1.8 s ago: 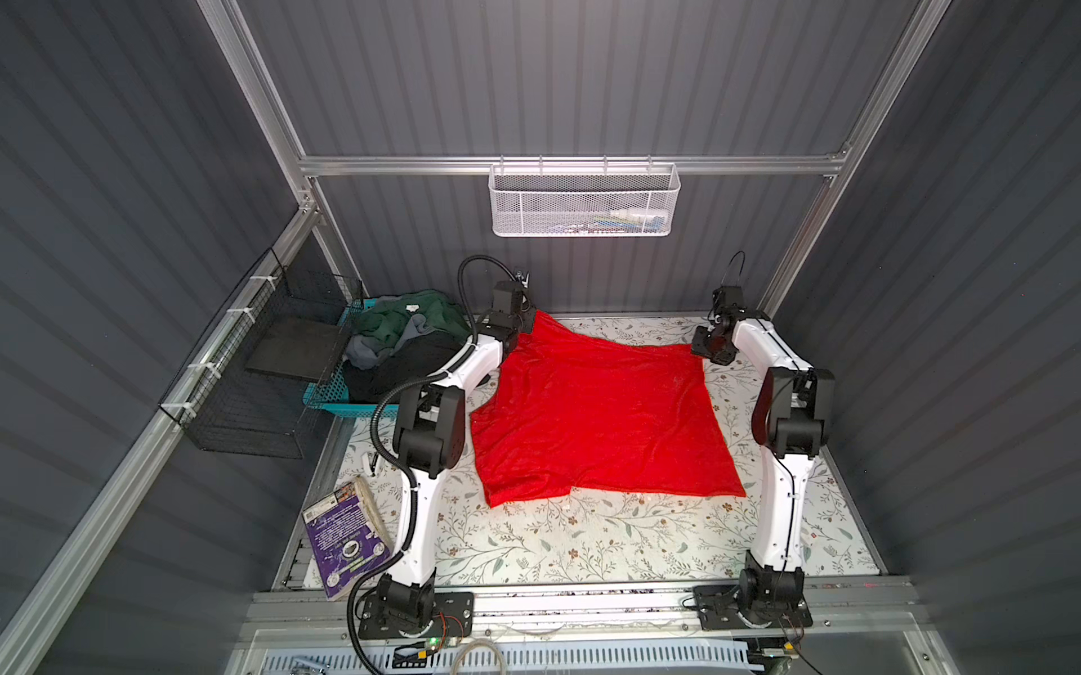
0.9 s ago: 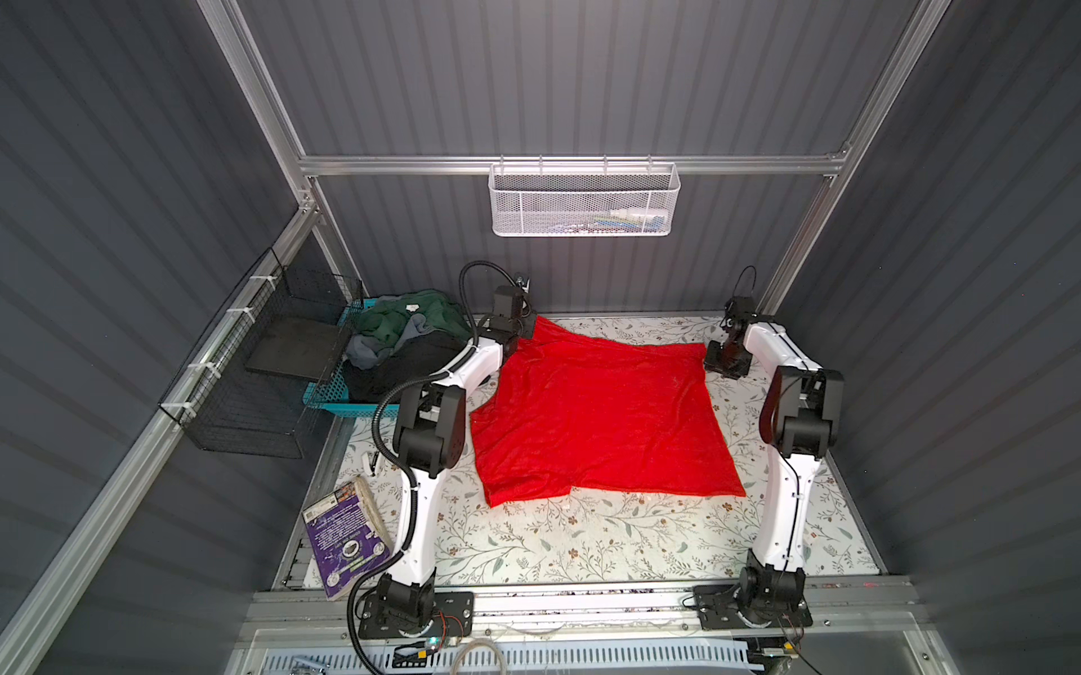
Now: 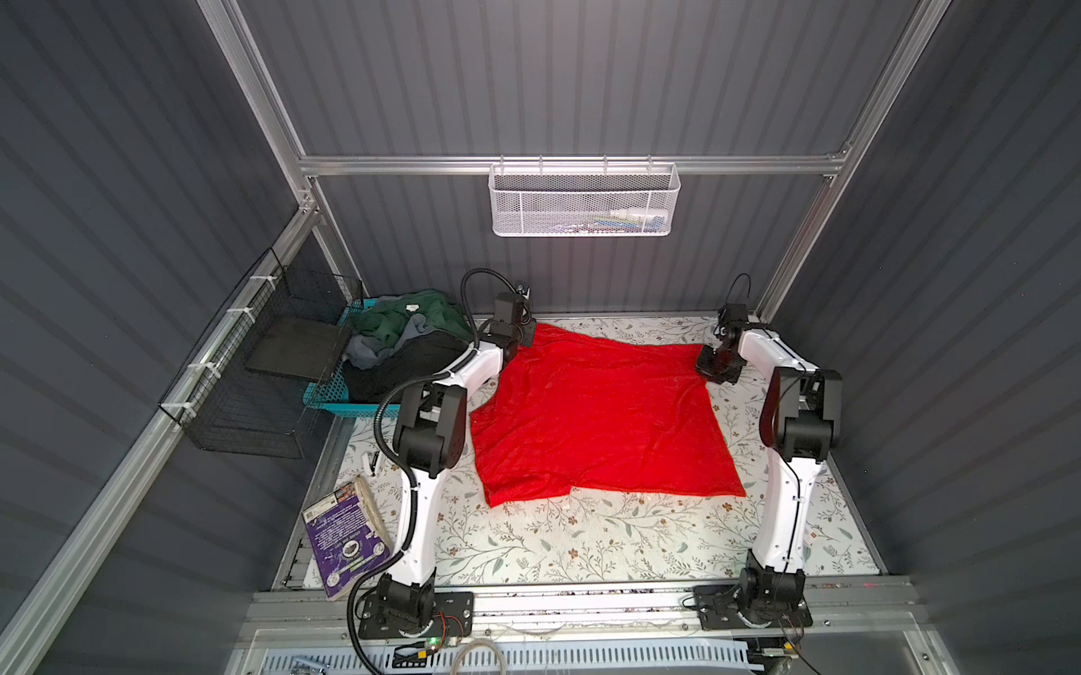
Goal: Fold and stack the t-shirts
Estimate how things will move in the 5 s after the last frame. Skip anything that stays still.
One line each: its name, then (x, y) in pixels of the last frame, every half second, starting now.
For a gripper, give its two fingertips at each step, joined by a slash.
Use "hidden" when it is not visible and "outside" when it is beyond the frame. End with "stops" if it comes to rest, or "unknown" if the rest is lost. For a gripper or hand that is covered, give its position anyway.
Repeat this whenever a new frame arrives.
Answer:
right gripper: (701, 349)/(701, 353) (705, 359)/(705, 362) (710, 363)/(710, 366) (715, 366)/(715, 369) (713, 366)/(713, 370) (709, 366)/(709, 369) (708, 365)/(708, 368) (709, 363)/(709, 367) (711, 351)/(711, 355) (714, 336)/(714, 339) (716, 325)/(716, 329)

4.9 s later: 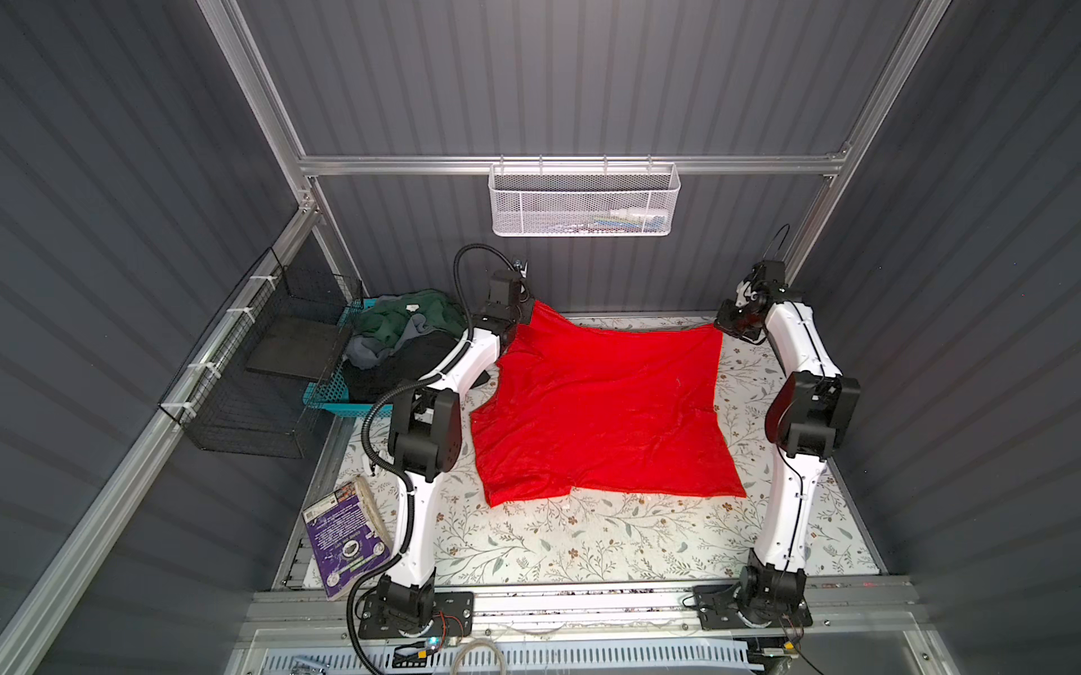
left gripper: (535, 300)/(535, 304) (529, 318)/(529, 322) (528, 335)/(528, 338) (525, 345)/(526, 348) (518, 349)/(520, 352) (516, 353)/(517, 357) (515, 356)/(517, 359) (513, 360)/(516, 370) (511, 365)/(515, 385) (520, 368)/(529, 394) (526, 371)/(536, 396)
right gripper: (716, 322)/(716, 326) (713, 345)/(713, 349) (710, 359)/(710, 363) (712, 365)/(712, 369) (713, 372)/(713, 375) (715, 377)/(715, 382) (716, 378)/(716, 384) (718, 375)/(716, 387) (721, 370)/(715, 389) (719, 370)/(709, 390) (722, 376)/(712, 398)

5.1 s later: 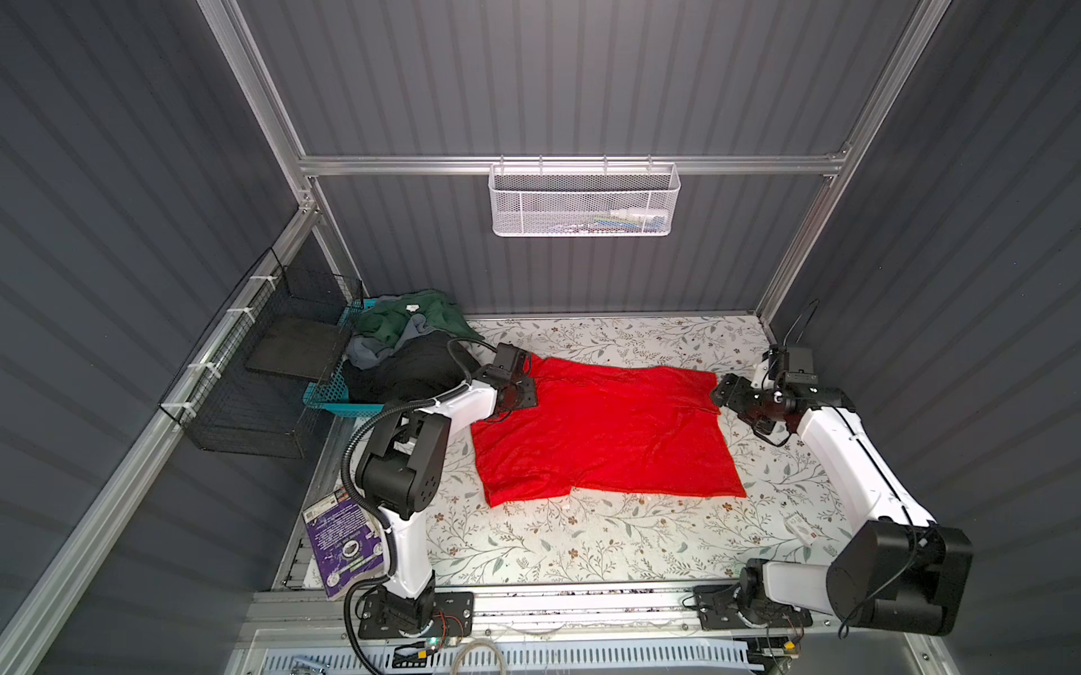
left gripper: (527, 371)/(537, 397) (527, 365)/(535, 391) (530, 365)/(536, 390) (532, 368)/(539, 391) (532, 368)/(539, 391) (538, 371)/(545, 397) (544, 376)/(551, 403) (552, 400)/(559, 426) (534, 400)/(542, 424) (498, 383)/(508, 405) (497, 391)/(506, 409)

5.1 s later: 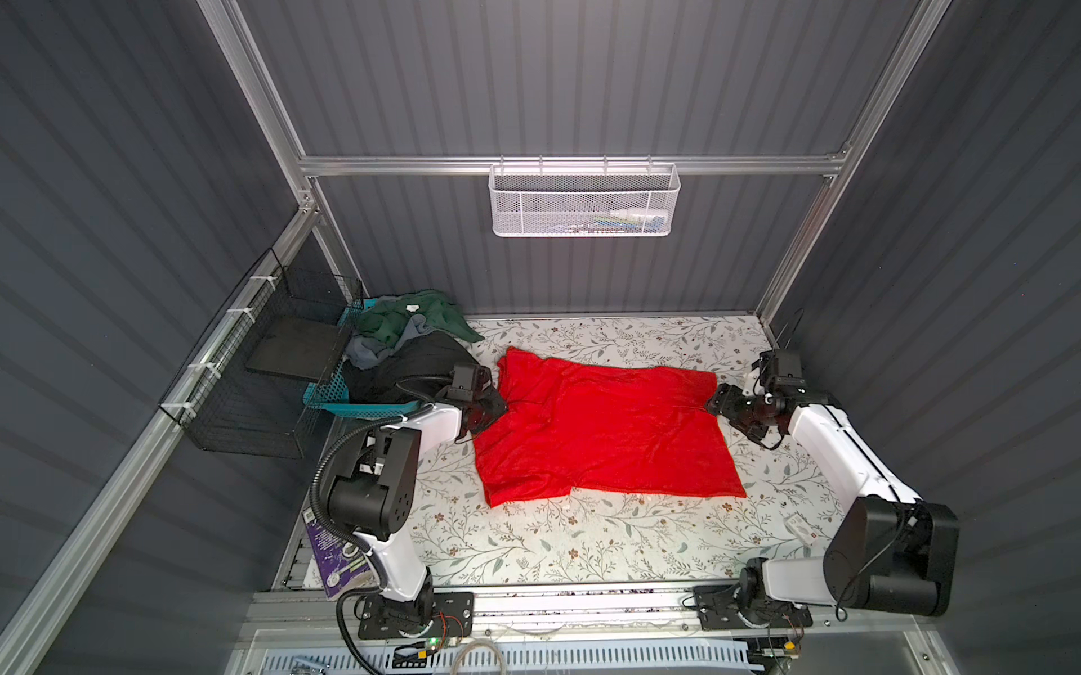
left gripper: (497, 393)/(505, 410) (500, 397)/(508, 410) (502, 402)/(508, 413) (501, 402)/(507, 412) (499, 398)/(507, 409) (501, 392)/(511, 407) (508, 387)/(518, 406) (523, 389)/(531, 409) stops

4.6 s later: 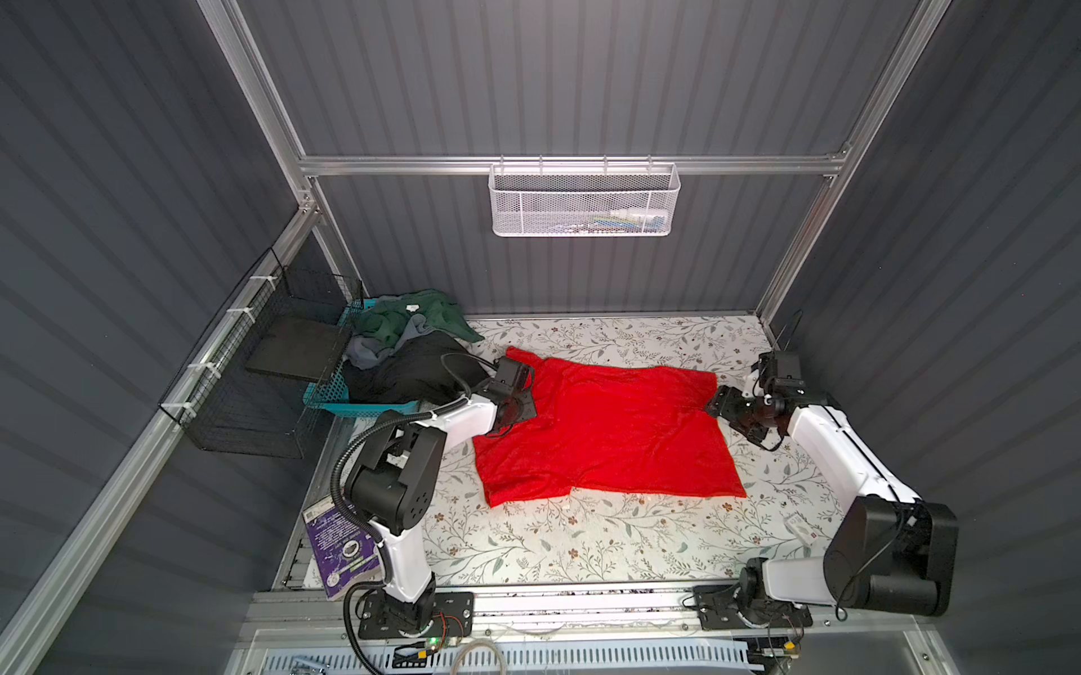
left gripper: (530, 393)/(535, 415) (527, 391)/(533, 414) (524, 388)/(530, 413) (508, 395)/(516, 422) (488, 423)/(496, 451) (486, 459)/(495, 484) (488, 476)/(496, 496) (492, 480)/(499, 498) stops
right gripper: (720, 386)/(708, 408) (721, 391)/(710, 414) (723, 396)/(713, 419) (723, 413)/(711, 437) (722, 443)/(707, 467) (723, 458)/(709, 481) (726, 466)/(713, 487) (730, 466)/(717, 486) (731, 460)/(720, 479) (729, 459)/(718, 475) (723, 466)/(718, 474)

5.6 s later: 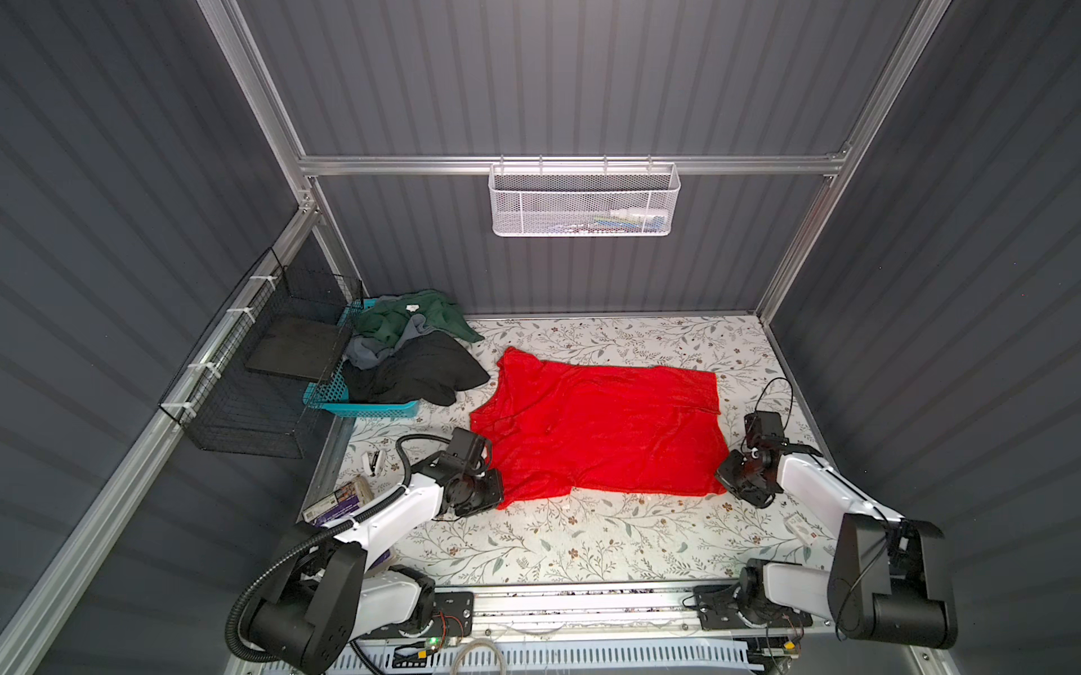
red t-shirt: (600, 429) (601, 427) (603, 421) (602, 416) (602, 411) (600, 408) stops
left gripper: (500, 491)/(500, 496) (508, 471)/(508, 476) (510, 440)/(510, 445) (510, 424)/(510, 429) (510, 412)/(510, 417) (508, 404)/(508, 409) (506, 400)/(506, 405) (508, 397)/(508, 402) (511, 393)/(511, 398) (512, 386)/(513, 393) (512, 376)/(518, 390)
right gripper: (718, 469)/(716, 474) (716, 464)/(714, 469) (718, 449)/(716, 454) (718, 438)/(717, 443) (719, 428)/(717, 433) (720, 419)/(718, 424) (719, 415)/(717, 420) (717, 410)/(715, 415) (716, 405)/(713, 410) (714, 398)/(711, 405) (718, 385)/(710, 399)

